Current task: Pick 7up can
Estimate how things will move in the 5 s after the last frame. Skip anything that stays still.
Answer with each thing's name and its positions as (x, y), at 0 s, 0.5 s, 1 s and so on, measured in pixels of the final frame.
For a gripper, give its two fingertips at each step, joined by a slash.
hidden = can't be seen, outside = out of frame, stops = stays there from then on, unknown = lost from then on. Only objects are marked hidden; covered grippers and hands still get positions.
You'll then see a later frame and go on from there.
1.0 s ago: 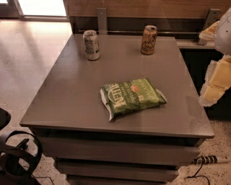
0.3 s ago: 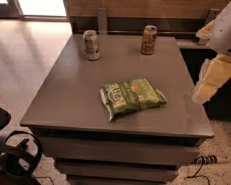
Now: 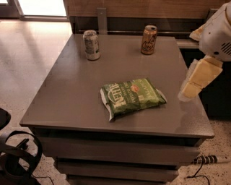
robot gripper: (182, 98)/(191, 36) (157, 95)/(177, 42) (132, 88)/(160, 45) (123, 80)/(152, 42) (114, 71)/(144, 38) (106, 65)/(137, 36) (100, 61)/(128, 34) (94, 57)/(120, 32) (88, 55)/(114, 31) (84, 53)/(109, 32) (80, 54)/(105, 35)

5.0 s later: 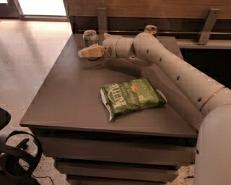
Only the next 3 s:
silver and green 7up can: (92, 45) (91, 45) (90, 46) (88, 46) (88, 45) (88, 42) (90, 34)
robot gripper: (80, 54)/(105, 35) (80, 51)/(98, 37) (82, 47)/(93, 39) (81, 48)/(92, 39) (80, 47)/(91, 38) (81, 43)/(91, 34) (83, 36)/(93, 26)

